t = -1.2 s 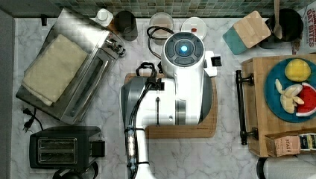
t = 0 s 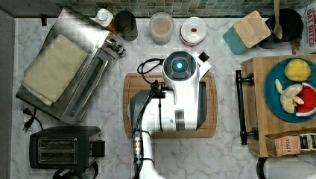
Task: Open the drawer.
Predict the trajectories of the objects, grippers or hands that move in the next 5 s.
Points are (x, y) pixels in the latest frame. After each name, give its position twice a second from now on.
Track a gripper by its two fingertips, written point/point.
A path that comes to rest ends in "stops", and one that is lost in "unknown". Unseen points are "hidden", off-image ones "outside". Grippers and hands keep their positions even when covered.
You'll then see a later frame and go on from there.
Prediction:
wooden drawer with black handle: (279, 107) (279, 107) (279, 107) (279, 107) (279, 107) (279, 107) (279, 107) (279, 107) (279, 107) (274, 107) (257, 108)
gripper: (197, 90)/(173, 89) (222, 99)/(199, 101) (253, 103)/(229, 104) (255, 102)/(231, 104) (253, 99)/(229, 102) (253, 97)/(231, 99) (249, 97)/(227, 99) (244, 104)/(224, 105) (244, 105)/(223, 104) (236, 99)/(216, 97) (209, 100)/(189, 100)

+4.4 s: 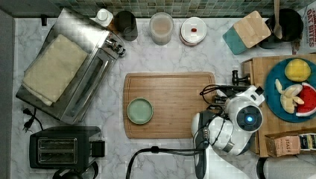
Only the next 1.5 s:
wooden drawer with black handle: (277, 107) (261, 108) (244, 109) (231, 109)
gripper: (240, 100)/(220, 98) (215, 100)/(195, 100) (192, 102)/(173, 104) (191, 102)/(172, 105)

